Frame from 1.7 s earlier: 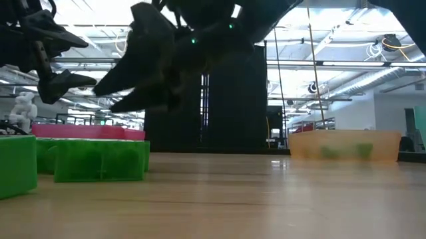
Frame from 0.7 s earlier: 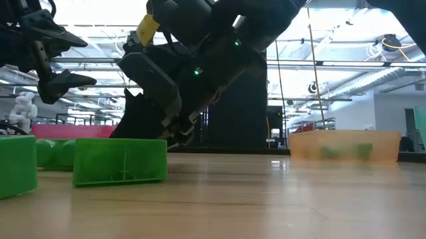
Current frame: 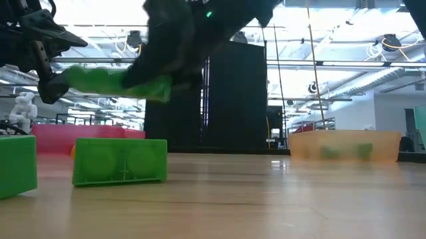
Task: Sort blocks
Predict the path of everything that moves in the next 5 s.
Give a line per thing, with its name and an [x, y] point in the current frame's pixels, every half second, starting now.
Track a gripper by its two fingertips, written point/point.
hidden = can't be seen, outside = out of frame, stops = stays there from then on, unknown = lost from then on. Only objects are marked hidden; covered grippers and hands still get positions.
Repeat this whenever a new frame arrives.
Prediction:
long green block: [118, 84] [229, 73] [314, 89] [324, 112] [332, 134] [337, 145] stops
robot's right gripper: [128, 99]/[137, 105] [240, 73]/[245, 73] [310, 95]/[320, 94] [322, 123]/[334, 122] [315, 134]/[338, 131] [239, 48]/[253, 58] [152, 53]/[166, 62] [113, 84]/[128, 89] [85, 110]/[105, 113] [86, 162]/[106, 159] [104, 168]/[111, 168]

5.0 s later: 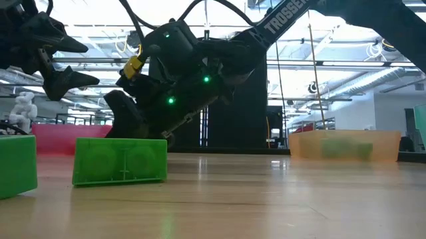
robot's right gripper: [104, 168]/[111, 168] [131, 99]/[137, 102] [232, 8]/[234, 16] [411, 8]/[414, 16] outside outside outside outside/[417, 6] [307, 21]/[312, 35] [133, 13]/[127, 33] [86, 145]/[95, 145]

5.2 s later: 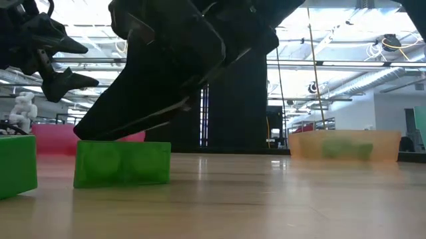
green two-stud block: [122, 164] [180, 162] [194, 164] [211, 161] [259, 128] [295, 107] [314, 121] [332, 136] [351, 143] stops
robot's right gripper: [90, 152]/[100, 153] [114, 158]/[125, 160] [155, 215]/[167, 201] [172, 218]/[182, 208] [211, 133]/[217, 129] [288, 112]/[297, 111] [314, 119]/[326, 119] [296, 118]/[320, 120] [213, 40]/[226, 60] [83, 24]/[117, 52] outside/[65, 77]

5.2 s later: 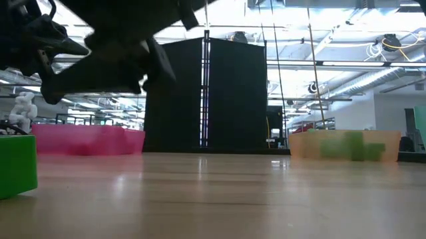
green block: [12, 167] [12, 167] [20, 166] [27, 165] [66, 142] [156, 95] [258, 83] [317, 98] [351, 114] [359, 138] [359, 138]
robot's left gripper: [96, 86]/[87, 56] [95, 86]/[87, 56] [95, 87]/[86, 56] [95, 87]/[86, 57] [95, 87]/[86, 57] [96, 87]/[88, 57] [97, 86]/[89, 57] [101, 86]/[99, 60] [101, 86]/[101, 59] [101, 85]/[101, 59] [108, 47]/[98, 12]
robot's right gripper: outside/[60, 98] outside/[41, 143] outside/[32, 184] outside/[44, 211] [3, 189]/[47, 185] [135, 109]/[148, 108] [239, 89]/[247, 91] [317, 101]/[327, 102] [336, 121]/[348, 121] [301, 100]/[322, 108] outside/[353, 23]

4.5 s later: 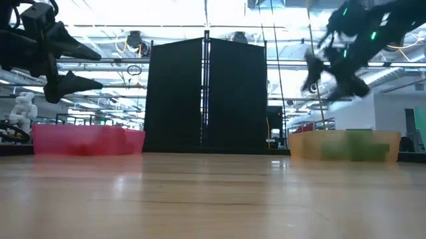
robot's left gripper: [101, 85]/[101, 59] [108, 47]/[98, 12] outside [112, 48]/[97, 19] [113, 63]/[102, 35] [110, 61]/[96, 31] [109, 74]/[97, 47] [101, 77]/[80, 48] [109, 76]/[94, 55] [111, 79]/[102, 58] [111, 80]/[102, 59]
robot's right gripper: [301, 100]/[322, 108] outside/[353, 23] outside/[390, 6] outside/[371, 10] [354, 4]/[331, 36] [343, 27]/[325, 58] [353, 52]/[330, 72] [375, 43]/[338, 63] [376, 48]/[339, 68] [368, 53]/[336, 68] [368, 49]/[336, 71]

